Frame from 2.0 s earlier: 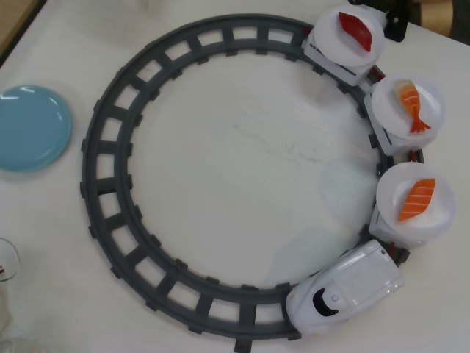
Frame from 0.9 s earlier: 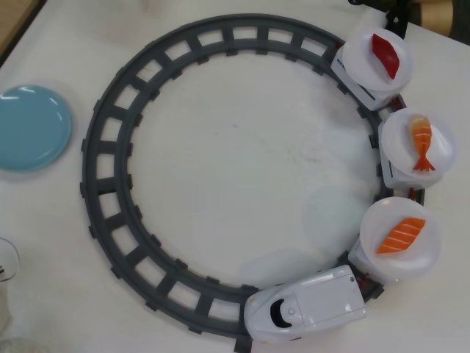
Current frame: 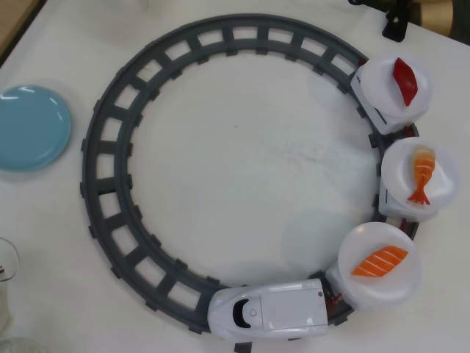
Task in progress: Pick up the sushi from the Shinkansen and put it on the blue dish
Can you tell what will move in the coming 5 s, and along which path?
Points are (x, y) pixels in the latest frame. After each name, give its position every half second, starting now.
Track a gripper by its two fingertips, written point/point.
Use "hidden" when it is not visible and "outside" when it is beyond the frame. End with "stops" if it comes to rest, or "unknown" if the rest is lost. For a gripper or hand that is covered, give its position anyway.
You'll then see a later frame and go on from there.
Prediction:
orange striped salmon sushi: (380, 262) (366, 274) (350, 286) (332, 293) (314, 301) (293, 305) (272, 308) (250, 307) (228, 305) (208, 300) (190, 294)
orange shrimp sushi: (422, 174) (420, 192) (415, 210) (407, 225) (398, 240) (386, 255) (372, 270) (356, 281) (339, 291) (320, 299) (302, 304)
red tuna sushi: (405, 82) (413, 96) (420, 113) (424, 130) (428, 147) (428, 166) (427, 185) (421, 203) (415, 221) (407, 237) (396, 253)
white toy Shinkansen train: (268, 311) (248, 312) (228, 310) (210, 304) (192, 298) (175, 288) (159, 277) (145, 264) (131, 250) (120, 234) (111, 218)
white robot gripper: outside outside outside outside outside outside (59, 196)/(68, 187) (100, 236)/(113, 219) (135, 276)/(154, 252) (144, 301)/(171, 272) (145, 308)/(178, 274)

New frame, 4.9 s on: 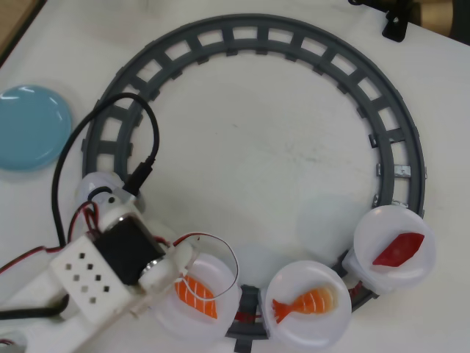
orange striped salmon sushi: (194, 296) (178, 289) (162, 281) (147, 280) (140, 263) (131, 246) (114, 221) (94, 193) (52, 159) (17, 139) (16, 136)
orange shrimp sushi: (307, 303) (287, 306) (266, 308) (246, 307) (225, 304) (205, 299) (187, 290) (170, 281) (154, 269) (138, 254) (126, 238)
red tuna sushi: (399, 249) (386, 264) (373, 278) (357, 290) (339, 299) (320, 307) (300, 312) (279, 315) (258, 316) (234, 313) (213, 307)
white toy Shinkansen train: (113, 223) (107, 206) (102, 189) (101, 171) (101, 153) (102, 136) (106, 122) (111, 108) (118, 95) (127, 82) (138, 71)
white robot gripper: (142, 309)/(175, 275) (151, 304)/(185, 272) (135, 294)/(169, 262) (123, 281)/(156, 252) (115, 272)/(145, 243) (113, 258)/(137, 234) (99, 235)/(117, 210) (81, 208)/(94, 181) (42, 174)/(53, 147) (9, 154)/(18, 128) (10, 151)/(18, 125)

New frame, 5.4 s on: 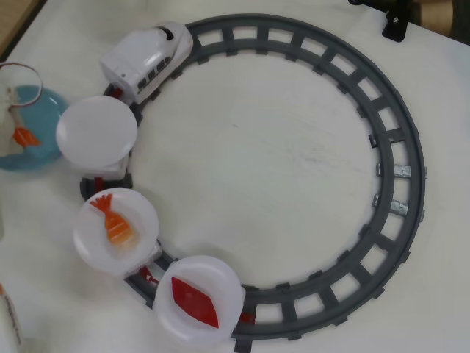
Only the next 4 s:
orange shrimp sushi: (115, 224) (108, 206) (101, 188) (96, 169) (95, 151) (95, 133) (100, 116) (104, 99) (109, 88)
red tuna sushi: (195, 302) (175, 291) (156, 280) (140, 267) (125, 252) (112, 235) (103, 217) (95, 199) (91, 185)
white toy Shinkansen train: (147, 62) (160, 52) (173, 43) (189, 35) (205, 29) (221, 24) (238, 22) (255, 21) (267, 21)
white robot gripper: (13, 149)/(20, 123) (11, 151)/(16, 111) (9, 153)/(13, 99) outside outside outside outside (12, 328)/(21, 319) (14, 330)/(23, 319)

